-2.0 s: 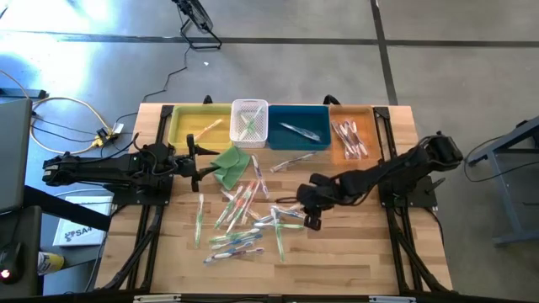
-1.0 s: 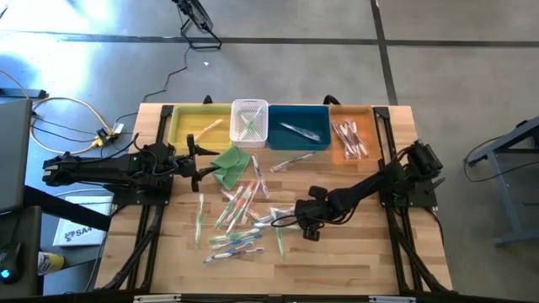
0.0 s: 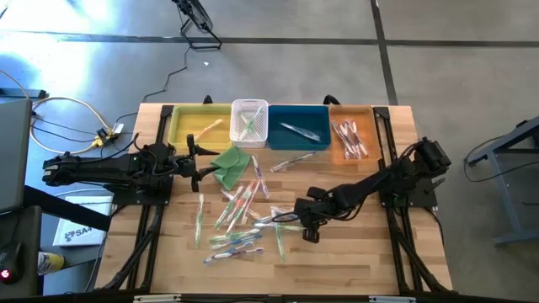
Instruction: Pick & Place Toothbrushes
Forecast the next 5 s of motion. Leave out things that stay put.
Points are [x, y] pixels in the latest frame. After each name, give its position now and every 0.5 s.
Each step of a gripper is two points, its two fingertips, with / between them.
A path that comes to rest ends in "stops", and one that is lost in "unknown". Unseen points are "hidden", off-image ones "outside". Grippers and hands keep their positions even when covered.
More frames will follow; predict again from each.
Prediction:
blue wrapped toothbrush: [295, 215] [295, 215] [295, 215] [295, 214] [297, 210] [302, 183] [297, 146] [299, 124] [301, 124] [299, 130] [300, 131]
robot's left gripper: [220, 154]/[221, 167] [220, 155]/[221, 167] [220, 154]/[221, 167] [220, 154]/[221, 167] [220, 154]/[221, 167] [220, 151]/[221, 164] [219, 147]/[221, 160] [212, 133]/[218, 145] [208, 127]/[215, 139] stops
robot's right gripper: [301, 222]/[302, 217] [300, 224]/[302, 213] [300, 224]/[303, 214] [301, 219]/[302, 217] [304, 220]/[304, 219] [311, 189]/[311, 188] [306, 146]/[307, 145] [308, 129]/[308, 128] [308, 134]/[308, 133] [306, 137]/[307, 135] [304, 136]/[307, 130]

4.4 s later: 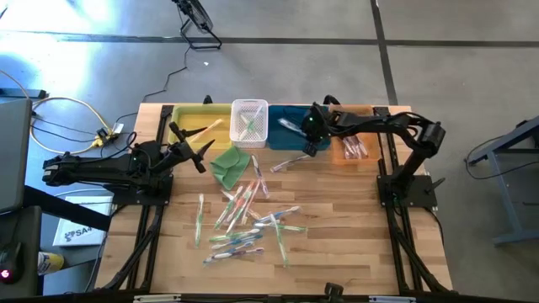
pink wrapped toothbrush: [293, 162] [293, 162] [293, 162] [293, 162] [293, 162] [293, 162] [293, 162] [294, 165] [294, 168] [295, 173] [294, 181]
robot's left gripper: [208, 128]/[215, 139] [208, 129]/[215, 140] [209, 130]/[215, 142] [213, 135]/[218, 147] [214, 138]/[219, 150] stops
robot's right gripper: [306, 137]/[307, 136] [305, 137]/[307, 131] [299, 131]/[301, 126] [304, 156]/[304, 156] [301, 171]/[301, 171] [297, 167]/[297, 165] [294, 160]/[294, 160] [292, 159]/[292, 159] [297, 158]/[297, 158] [295, 177]/[295, 177] [295, 169]/[295, 169]

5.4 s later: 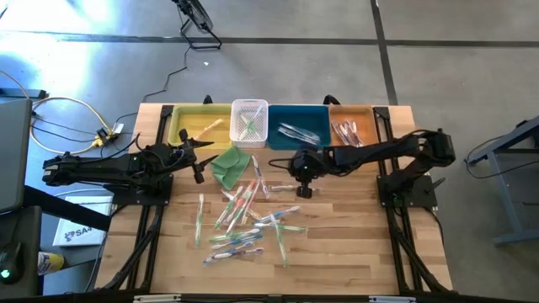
pink wrapped toothbrush: [294, 189] [294, 188] [294, 188] [294, 187] [294, 187] [298, 178] [306, 164] [313, 149] [327, 138] [342, 129] [346, 134]
robot's right gripper: [292, 176]/[292, 175] [296, 188]/[296, 180] [296, 191]/[296, 182] [297, 192]/[298, 184] [299, 192]/[299, 185] [299, 188]/[299, 187] [299, 181]/[299, 181] [315, 157]/[315, 156] [340, 143]/[340, 142] [349, 134]/[349, 134] [352, 135]/[352, 134]

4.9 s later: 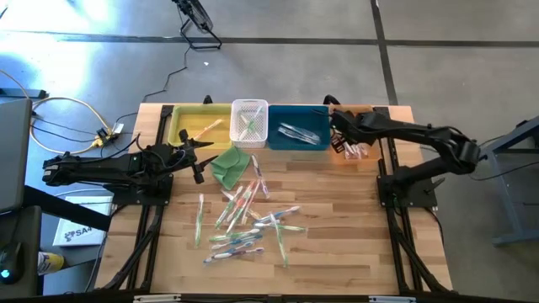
robot's right gripper: [352, 134]/[352, 134] [348, 137]/[349, 136] [347, 138]/[353, 134] [342, 144]/[344, 142] [310, 150]/[310, 150] [293, 160]/[293, 160] [288, 171]/[288, 170] [287, 185]/[287, 185] [280, 199]/[280, 199] [276, 223]/[276, 223] [288, 227]/[289, 227]

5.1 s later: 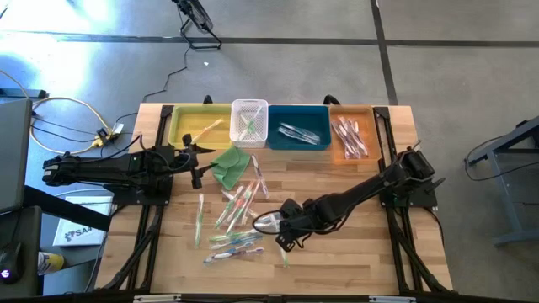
green wrapped toothbrush: [280, 240] [280, 240] [280, 240] [280, 240] [277, 240] [276, 236] [276, 222] [267, 181] [255, 136] [252, 153] [249, 165]
robot's left gripper: [216, 151]/[218, 163] [216, 151]/[218, 163] [216, 151]/[218, 163] [216, 151]/[218, 163] [216, 151]/[218, 163] [216, 151]/[218, 163] [216, 151]/[218, 163] [216, 151]/[218, 163] [216, 151]/[218, 163] [224, 151]/[225, 164] [238, 154]/[238, 168]
robot's right gripper: [288, 230]/[289, 228] [283, 245]/[288, 240] [278, 251]/[284, 245] [275, 249]/[280, 243] [276, 244]/[277, 244] [277, 247]/[278, 247] [281, 227]/[281, 227] [272, 187]/[272, 187] [260, 140]/[261, 140] [256, 160]/[256, 160] [250, 166]/[250, 166]

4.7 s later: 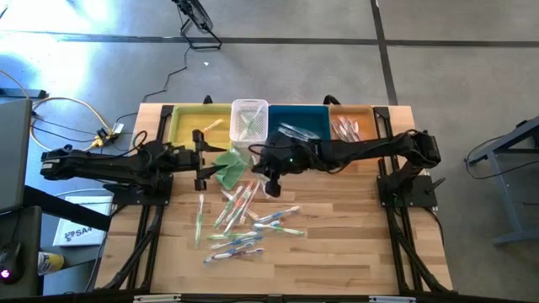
green wrapped toothbrush: [250, 166] [248, 164] [248, 164] [248, 165] [247, 152] [246, 131] [248, 115] [254, 120] stops
robot's left gripper: [227, 151]/[228, 165] [242, 155]/[241, 169] [252, 156]/[251, 168] [252, 161]/[252, 162] [252, 161]/[252, 162] [246, 122]/[246, 123] [255, 113]/[255, 114] [262, 117]/[262, 118] [257, 109]/[261, 116] [258, 103]/[263, 111] [260, 108]/[264, 117]
robot's right gripper: [254, 168]/[254, 168] [251, 163]/[251, 163] [251, 163]/[251, 163] [251, 163]/[251, 163] [263, 166]/[264, 155] [289, 166]/[290, 158] [286, 166]/[287, 161] [287, 168]/[288, 163] [289, 171]/[291, 166] [288, 172]/[290, 167] [283, 171]/[285, 165]

